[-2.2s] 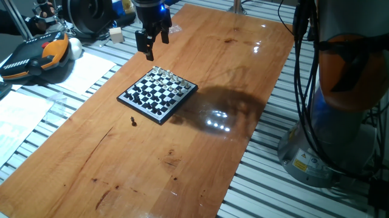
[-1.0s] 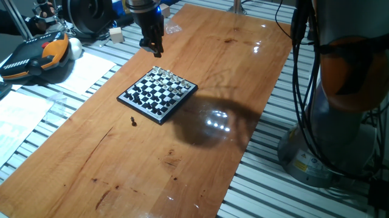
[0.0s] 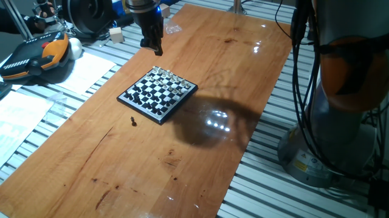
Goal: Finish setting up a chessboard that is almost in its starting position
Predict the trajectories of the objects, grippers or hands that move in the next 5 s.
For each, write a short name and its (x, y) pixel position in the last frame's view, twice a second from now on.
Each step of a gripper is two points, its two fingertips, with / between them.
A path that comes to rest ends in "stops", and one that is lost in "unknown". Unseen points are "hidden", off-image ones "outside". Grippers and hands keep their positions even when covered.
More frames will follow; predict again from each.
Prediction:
black robot gripper: (159, 55)/(160, 53) (159, 55)/(160, 53) (159, 55)/(161, 53) (159, 56)/(161, 53) (146, 64)/(147, 61) (136, 84)/(138, 81) (130, 103)/(134, 98) (129, 111)/(134, 104) (128, 116)/(134, 109) (128, 119)/(134, 111) (129, 119)/(134, 113)

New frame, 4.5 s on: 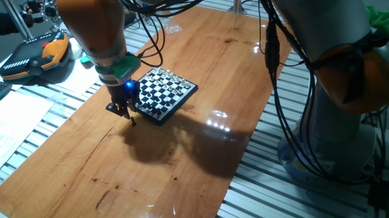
black chess piece: (133, 121) (133, 121) (133, 121) (133, 121) (133, 121) (134, 114) (135, 106) (138, 102) (140, 102) (143, 103) (145, 103)
black robot gripper: (128, 119)/(134, 111) (129, 119)/(134, 113) (131, 119)/(134, 115) (131, 119)/(134, 116) (131, 119)/(134, 116) (133, 112)/(135, 110) (134, 105)/(137, 102) (137, 101)/(139, 98) (139, 101)/(141, 98) (141, 102)/(143, 99) (143, 101)/(145, 99)

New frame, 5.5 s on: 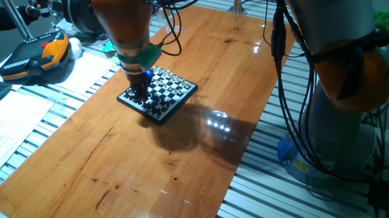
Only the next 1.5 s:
black robot gripper: (143, 102)/(146, 99) (139, 97)/(142, 93) (136, 91)/(139, 87) (133, 86)/(136, 82)

